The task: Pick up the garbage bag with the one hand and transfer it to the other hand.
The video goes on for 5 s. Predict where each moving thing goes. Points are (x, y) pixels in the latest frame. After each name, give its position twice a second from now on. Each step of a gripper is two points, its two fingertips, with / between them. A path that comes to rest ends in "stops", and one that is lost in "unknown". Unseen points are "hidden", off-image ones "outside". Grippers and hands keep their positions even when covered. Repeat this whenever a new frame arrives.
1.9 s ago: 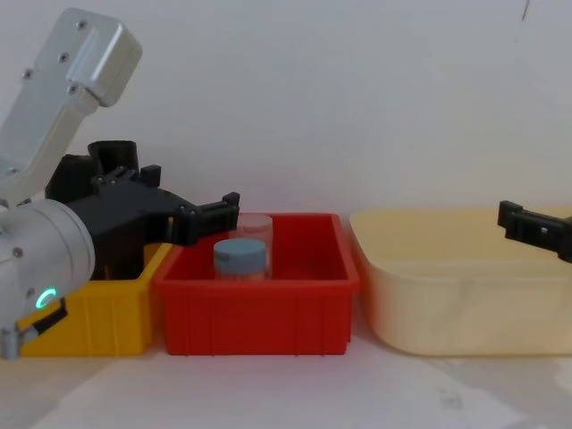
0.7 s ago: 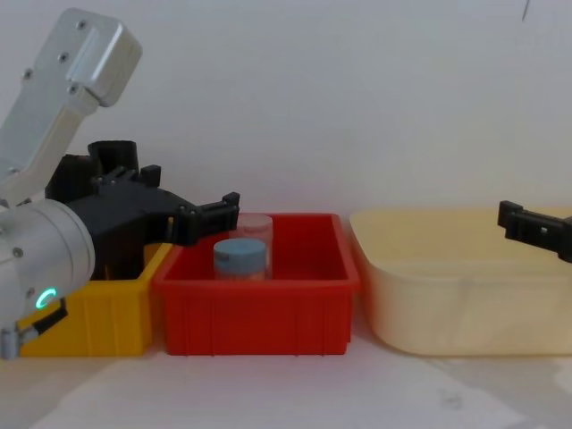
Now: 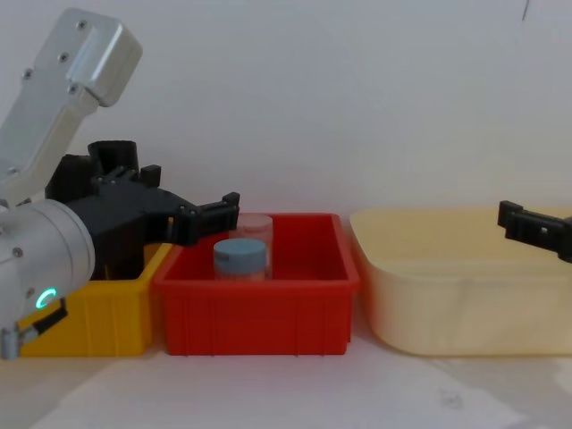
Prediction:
left gripper: (233, 207)/(154, 177) (233, 207)/(154, 177) (233, 207)/(154, 177) (233, 207)/(154, 177) (233, 207)/(154, 177) (233, 207)/(154, 177) (234, 205)/(155, 172) (172, 196)/(92, 158) (77, 177)/(13, 162) (58, 179)/(0, 172) (93, 186)/(34, 176)
right gripper: (504, 214)/(570, 201) (504, 214)/(570, 201) (504, 214)/(570, 201) (504, 214)/(570, 201) (504, 214)/(570, 201) (504, 214)/(570, 201) (492, 212)/(568, 198) (444, 192)/(520, 178) (359, 144)/(417, 140) (315, 115)/(360, 116) (307, 113)/(349, 114)

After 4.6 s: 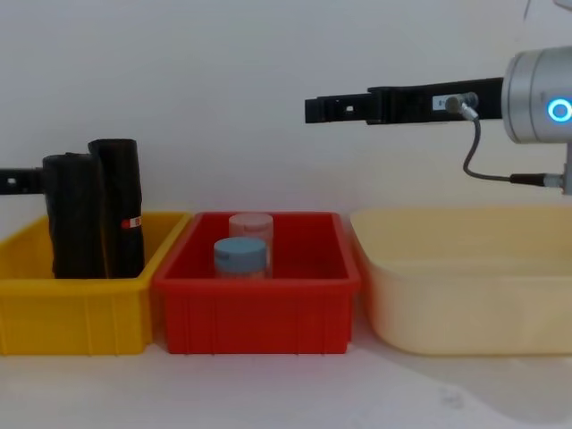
left gripper: (57, 181)/(0, 173) (102, 187)/(42, 177) (116, 184)/(68, 169) (90, 182)/(37, 166) (66, 192)/(8, 176) (101, 199)/(47, 185) (130, 193)/(87, 183) (127, 187)/(91, 179) (118, 184)/(98, 178) stops
right gripper: (308, 111)/(352, 112) (306, 113)/(348, 115) (306, 116)/(347, 120) (308, 121)/(349, 128) (313, 126)/(353, 132) (324, 129)/(363, 131) (329, 123)/(368, 125) (326, 117)/(364, 119) (324, 115)/(363, 118) (312, 116)/(351, 121) (271, 133)/(309, 140)

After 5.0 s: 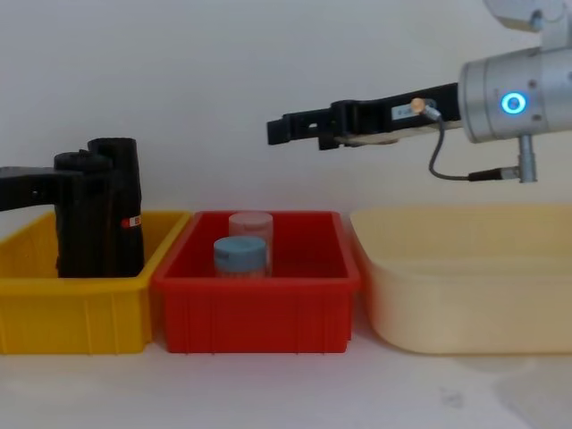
right gripper: (271, 133)/(309, 140) (246, 170)/(279, 167) (231, 194)/(261, 186) (219, 212)/(247, 204) (213, 226)/(241, 215) (211, 235)/(240, 222) (213, 241)/(241, 228) (213, 247)/(238, 233) (212, 252)/(232, 240) (211, 256)/(226, 246) (212, 259)/(222, 249)

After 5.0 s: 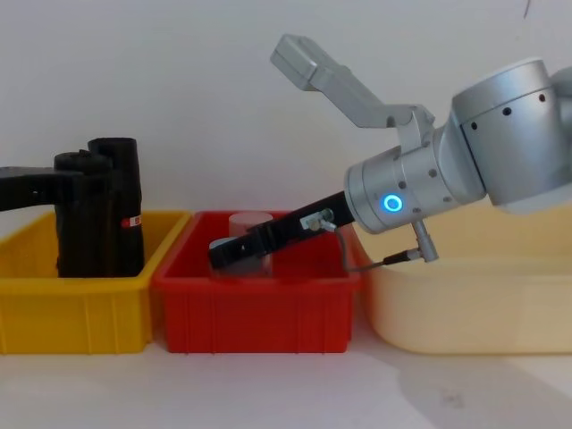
black garbage bag roll: (86, 239) (86, 239) (96, 201) (142, 79) (242, 20) (315, 28) (387, 36) (436, 26) (460, 18) (467, 15) (469, 14)
toothpick jar with blue lid: (237, 284) (237, 284) (229, 261) (256, 166) (347, 114) (445, 129) (544, 143) (514, 226) (483, 266) stops
left gripper: (118, 184)/(98, 178) (118, 184)/(98, 178) (132, 147)/(111, 139) (178, 26)/(154, 20) outside outside outside outside outside outside outside
right gripper: (212, 259)/(222, 249) (212, 259)/(222, 249) (204, 237)/(214, 228) (230, 140)/(239, 137) (321, 88)/(327, 88) (421, 102)/(425, 101) (522, 116)/(524, 114) (528, 128)/(533, 127) (517, 126)/(524, 126) (489, 90)/(496, 92) (463, 57)/(472, 62)

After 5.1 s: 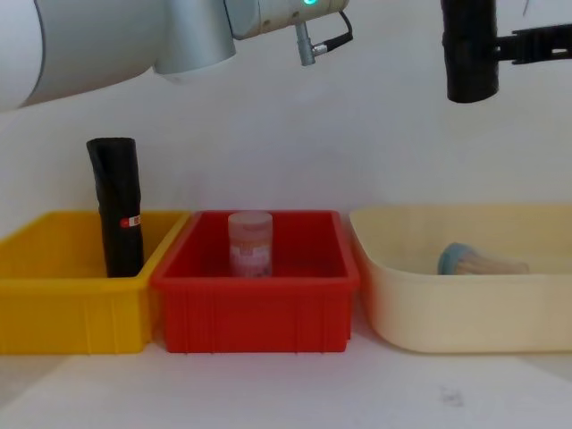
black garbage bag roll: (469, 13) (471, 13) (470, 14) (470, 14) (469, 15) (466, 16) (464, 17) (464, 18) (497, 9) (522, 114) (546, 219)
right gripper: (459, 51)/(468, 56) (446, 38)/(456, 44) (432, 31)/(443, 38) (419, 34)/(428, 39) (417, 39)/(426, 45) (423, 39)/(431, 44) (425, 39)/(433, 44) (424, 40)/(432, 45) (457, 31)/(465, 37) (491, 36)/(499, 41) (524, 42)/(533, 46)

